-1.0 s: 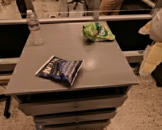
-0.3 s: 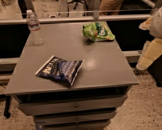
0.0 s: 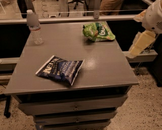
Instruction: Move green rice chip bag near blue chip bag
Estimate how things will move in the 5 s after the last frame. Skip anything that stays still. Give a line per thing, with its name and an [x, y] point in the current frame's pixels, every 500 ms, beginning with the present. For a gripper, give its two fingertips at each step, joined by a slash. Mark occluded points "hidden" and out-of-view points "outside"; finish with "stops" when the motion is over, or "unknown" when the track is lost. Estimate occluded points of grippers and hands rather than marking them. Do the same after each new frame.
green rice chip bag: [98, 32] [98, 32] [98, 32] [98, 32] [98, 32] [98, 32] [98, 32] [98, 32] [97, 33] [97, 31] [97, 27]
robot gripper with yellow fingers: [129, 56]/[134, 19] [110, 45]/[119, 14] [104, 41]/[114, 12] [94, 36]/[107, 9] [87, 33]/[101, 8] [84, 33]/[97, 11] [84, 37]/[96, 16] [83, 39]/[95, 19] [83, 39]/[92, 24] [85, 36]/[92, 24] [87, 33]/[92, 21]

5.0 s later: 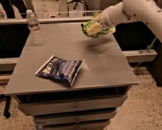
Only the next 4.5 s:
green rice chip bag: [97, 27] [94, 28] [93, 35] [93, 41] [92, 45] [93, 46] [95, 49] stops
robot gripper with yellow fingers: [87, 33]/[92, 21] [87, 34]/[91, 20] [89, 40]/[91, 26] [90, 45]/[91, 32] [90, 48]/[91, 35] [90, 48]/[90, 35] [91, 52]/[90, 34] [95, 51]/[95, 29] [97, 46]/[102, 22] [102, 39]/[112, 13]

